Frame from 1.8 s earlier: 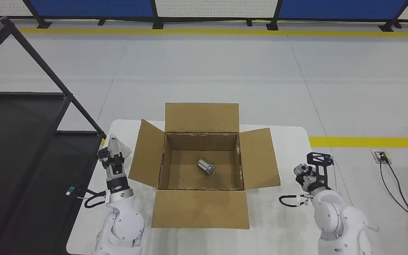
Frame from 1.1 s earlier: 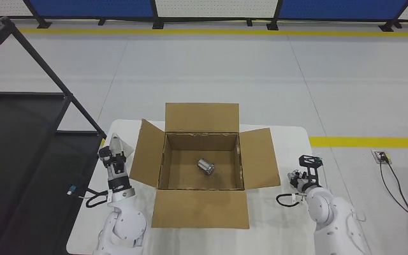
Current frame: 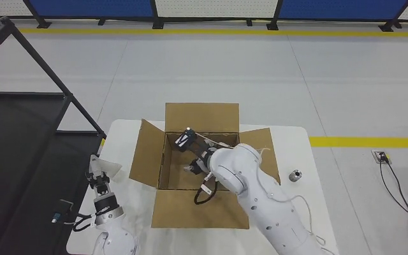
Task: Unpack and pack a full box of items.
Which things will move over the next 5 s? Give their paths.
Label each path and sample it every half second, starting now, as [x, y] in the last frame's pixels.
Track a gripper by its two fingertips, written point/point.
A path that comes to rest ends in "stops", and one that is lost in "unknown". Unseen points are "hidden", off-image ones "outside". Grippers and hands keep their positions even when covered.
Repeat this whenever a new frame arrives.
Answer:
large silver metal cylinder: hidden [206, 166] [205, 167] [208, 166] [238, 160] [269, 154] [288, 161] [291, 188] [290, 193] stops
translucent tape strip: [106, 167] [102, 168] [103, 166] [105, 165] [111, 159] [118, 153] [123, 149] stops
robot's left gripper: [93, 168]/[93, 161] [90, 169]/[89, 162] [91, 167]/[91, 160] [91, 167]/[91, 159] [96, 161]/[98, 153] [106, 152]/[109, 144] [112, 147]/[117, 139] [113, 147]/[119, 139] [111, 148]/[118, 140] [110, 148]/[115, 141] [108, 149]/[113, 142]
robot's right gripper: [184, 172]/[210, 143] [194, 175]/[219, 155] [195, 176]/[220, 159] [197, 168]/[205, 163] [184, 151]/[191, 144] [226, 154]/[237, 147] [300, 175]/[312, 176] [290, 197]/[300, 198] [286, 194]/[301, 196] [284, 194]/[308, 197] [282, 194]/[309, 198]

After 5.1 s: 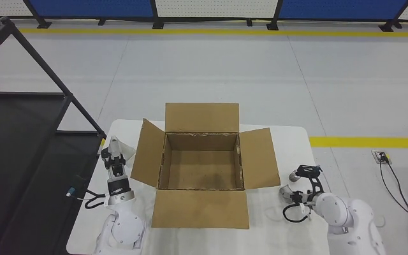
large silver metal cylinder: [288, 194] [290, 194] [289, 194] [288, 194] [288, 194] [289, 194] [289, 194] [289, 194] [288, 194] [289, 193] [294, 179]
translucent tape strip: [122, 150] [120, 150] [99, 157] [87, 167] [87, 167] [87, 167] [88, 166] [90, 161] [91, 158] [87, 160] [83, 161]
robot's left gripper: [108, 149]/[114, 142] [108, 149]/[113, 141] [83, 154]/[83, 147] [72, 169]/[71, 158] [72, 169]/[71, 158] [72, 169]/[71, 158] [73, 168]/[72, 157] [75, 161]/[74, 153] [76, 158]/[76, 150] [71, 160]/[71, 152] [68, 161]/[67, 152]
robot's right gripper: [282, 194]/[310, 197] [280, 183]/[310, 185] [275, 164]/[302, 157] [250, 169]/[279, 148] [250, 170]/[279, 148] [250, 170]/[279, 148] [251, 170]/[280, 148] [281, 190]/[311, 167] [281, 205]/[309, 188] [282, 203]/[299, 192] [298, 186]/[309, 179]

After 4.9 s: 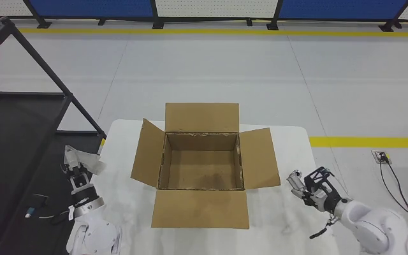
large silver metal cylinder: [296, 184] [282, 161] [208, 158] hidden hidden hidden hidden hidden [212, 177] stops
translucent tape strip: [85, 160] [75, 166] [51, 184] [52, 185] [58, 178] [62, 174] [65, 172] [68, 170] [71, 168] [75, 165] [81, 162]
robot's left gripper: [69, 161]/[68, 152] [60, 167]/[55, 159] [38, 186]/[23, 183] [39, 188]/[25, 182] [52, 173]/[39, 167] [47, 177]/[34, 171] [51, 174]/[39, 168] [52, 174]/[40, 167] [59, 170]/[49, 162] [62, 167]/[53, 159] [67, 165]/[60, 157]
robot's right gripper: [293, 190]/[303, 183] [278, 171]/[290, 159] [197, 171]/[204, 156] [191, 159]/[198, 147] [196, 164]/[203, 152] [201, 174]/[208, 164] [200, 181]/[214, 161] [192, 169]/[208, 146] [188, 162]/[202, 133] [193, 147]/[206, 119] [201, 145]/[214, 117]

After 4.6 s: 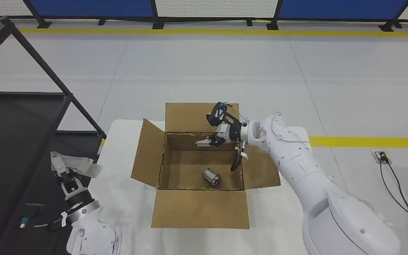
small metal cylinder: hidden hidden hidden hidden hidden [295, 175] [294, 175] [280, 155] [258, 122] [205, 148] [199, 158]
translucent tape strip: [76, 164] [82, 162] [88, 159] [94, 156] [98, 152] [103, 148] [101, 150] [96, 154] [90, 159] [81, 165] [76, 168]
robot's left gripper: [63, 167]/[54, 158] [68, 165]/[62, 157] [72, 164]/[67, 154] [77, 159]/[74, 148] [81, 155]/[78, 145] [89, 149]/[89, 138] [88, 150]/[88, 140] [85, 151]/[84, 141] [76, 161]/[71, 151] [68, 167]/[60, 158] [64, 171]/[54, 162]
robot's right gripper: [197, 146]/[209, 117] [201, 145]/[214, 117] [202, 147]/[212, 114] [220, 158]/[234, 119] [292, 140]/[323, 127] [286, 182]/[308, 165] [285, 181]/[302, 170] [293, 153]/[298, 150] [256, 124]/[260, 118] [200, 152]/[203, 146] [194, 160]/[197, 154]

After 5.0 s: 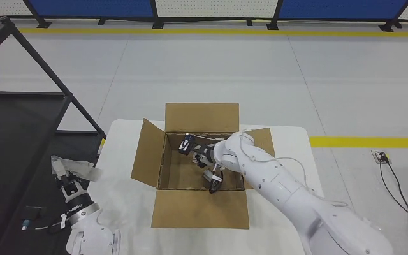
small metal cylinder: [199, 158] [204, 159] [208, 159] [213, 159] [213, 159] [213, 159] [213, 159] hidden hidden hidden hidden
translucent tape strip: [76, 168] [79, 168] [82, 167] [85, 167] [98, 161] [110, 155] [122, 149] [128, 145] [130, 142] [129, 140] [127, 138]
robot's left gripper: [64, 171]/[54, 162] [60, 173]/[49, 165] [61, 173]/[50, 164] [72, 167]/[65, 160] [91, 157]/[81, 160] [99, 143]/[63, 139] [124, 146]/[89, 128] [131, 139]/[92, 124] [134, 135]/[95, 122] [136, 133]/[95, 121] [130, 131]/[89, 119]
robot's right gripper: [194, 160]/[197, 154] [194, 165]/[200, 154] [191, 168]/[204, 147] [187, 159]/[199, 130] [190, 148]/[201, 116] [184, 163]/[188, 126] [181, 168]/[184, 129] [177, 183]/[176, 143] [168, 161]/[169, 157] [168, 161]/[169, 153] [167, 155]/[167, 155]

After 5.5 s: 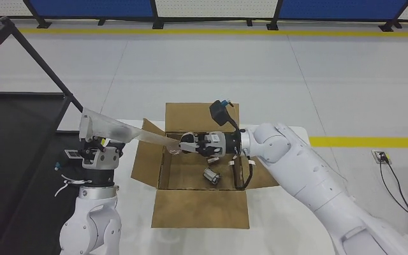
translucent tape strip: [128, 133] [134, 125] [152, 125] [184, 136] [226, 130] [280, 130] [296, 134] [323, 131] [313, 134] [300, 147] [287, 160]
robot's left gripper: [124, 129]/[82, 118] [118, 129]/[72, 120] [95, 131]/[40, 126] [78, 156]/[18, 155] [105, 159]/[55, 153] [126, 154]/[89, 142] [131, 155]/[96, 141] [163, 157]/[140, 136] [173, 163]/[161, 137] [171, 160]/[157, 135] [172, 158]/[158, 133]
robot's right gripper: [179, 146]/[179, 145] [193, 129]/[193, 128] [214, 110]/[214, 109] [219, 108]/[219, 108] [239, 93]/[239, 92] [321, 93]/[321, 93] [310, 99]/[310, 98] [351, 98]/[350, 98] [335, 100]/[334, 100] [313, 130]/[313, 130] [289, 152]/[289, 152]

